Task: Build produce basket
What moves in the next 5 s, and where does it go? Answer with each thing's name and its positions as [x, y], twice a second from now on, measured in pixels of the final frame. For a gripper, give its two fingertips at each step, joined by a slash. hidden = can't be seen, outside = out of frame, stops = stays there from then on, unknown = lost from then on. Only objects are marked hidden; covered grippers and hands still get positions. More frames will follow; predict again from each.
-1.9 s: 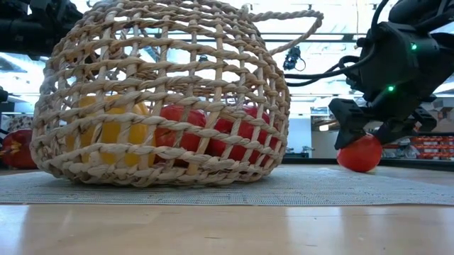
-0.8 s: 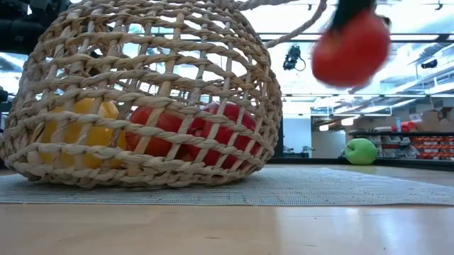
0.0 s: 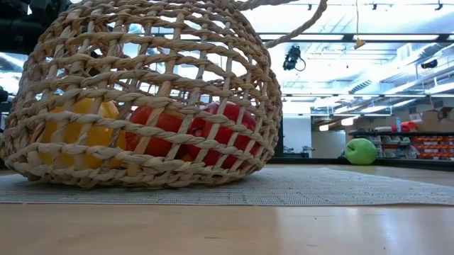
red tomato: hidden hidden hidden hidden hidden hidden [201, 0] [194, 19] [180, 45] [177, 89] [190, 115]
robot's right gripper: outside outside outside outside outside outside outside outside/[190, 24] [180, 17]/[180, 47] [174, 67]/[174, 88] [192, 42]/[196, 60]

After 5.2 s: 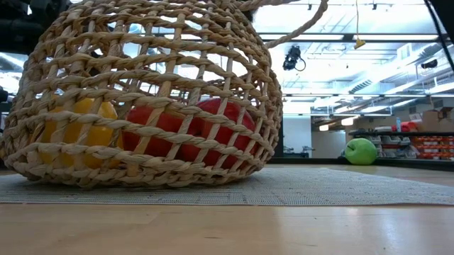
green apple: [360, 152] [360, 152] [360, 152] [360, 152] [359, 151] [352, 151] [346, 152] [340, 152] [335, 152] [327, 150] [313, 135]
robot's right gripper: [210, 38]/[214, 52] [269, 81]/[284, 82] [319, 120]/[339, 116] [339, 144]/[356, 133] [344, 151]/[359, 137] [318, 139]/[337, 133] [325, 130]/[345, 122] [324, 147]/[346, 144] [320, 148]/[342, 146] [313, 146]/[334, 147] [302, 131]/[320, 137]

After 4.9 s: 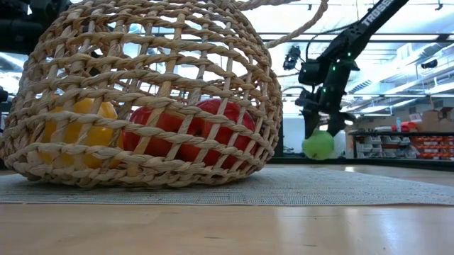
red tomato: [195, 125] [195, 125] [195, 125] [195, 125] [195, 125] [195, 125] [195, 125] [195, 125] [195, 125] [194, 129] [190, 135]
green apple: [318, 145] [294, 94] [282, 38] hidden hidden hidden hidden [172, 22] [175, 28] [185, 54] [195, 84]
robot's right gripper: [306, 137]/[324, 142] [286, 83]/[300, 97] [280, 22]/[288, 45] outside outside outside outside [173, 3]/[180, 12] [176, 5]/[181, 22] [187, 25]/[191, 52] [199, 56]/[200, 87]

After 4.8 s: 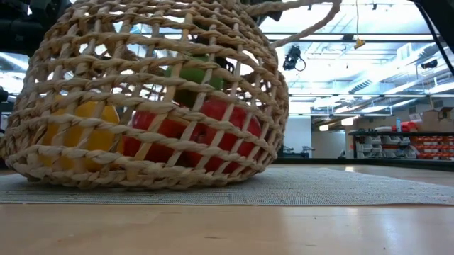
red tomato: [192, 135] [187, 136] [183, 137] [179, 138] stops
green apple: [194, 82] [195, 88] [196, 93] [197, 98] stops
robot's left gripper: [130, 68]/[123, 41] [130, 68]/[123, 41] [130, 68]/[123, 41] [130, 68]/[123, 41] [130, 68]/[123, 41] [130, 68]/[123, 41] [130, 68]/[123, 41] [130, 68]/[123, 41] [130, 68]/[123, 41] [127, 72]/[115, 39] [123, 69]/[107, 28]
robot's right gripper: [195, 52]/[196, 82] [193, 41]/[196, 73] [224, 31]/[227, 49] [268, 33]/[272, 50] [303, 44]/[301, 65] [335, 52]/[325, 76] [350, 62]/[341, 83] [354, 61]/[344, 82] stops

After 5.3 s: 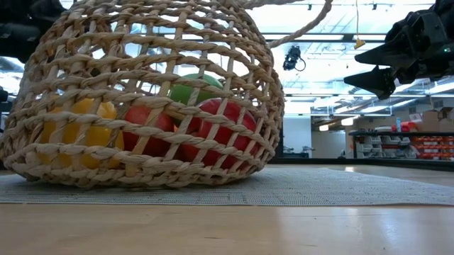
red tomato: [179, 138] [171, 143] [166, 147] stops
green apple: [197, 98] [191, 104] [187, 108] stops
red apple: [148, 132] [137, 129] [131, 127] stops
robot's left gripper: [122, 76]/[108, 38] [115, 28]/outside [108, 72]/[120, 55] [87, 99]/[108, 99] [49, 121]/[73, 121] [40, 135]/[60, 138] [39, 146]/[61, 147] [38, 154]/[53, 156] [50, 146]/[59, 147] [119, 111]/[128, 112] [185, 54]/[194, 50]

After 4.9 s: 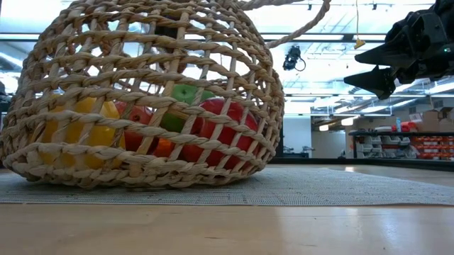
dark red pomegranate: [172, 59] [187, 23] [196, 19] [199, 29] [202, 33] [205, 38] [210, 25] [215, 13] hidden hidden hidden
robot's left gripper: [173, 67]/[183, 64] [213, 17]/[221, 6] [214, 15]/[218, 0] [207, 46]/[208, 31] [205, 48]/[191, 43] [224, 36]/[196, 53] [228, 30]/[199, 51] [238, 19]/[222, 34] outside outside outside

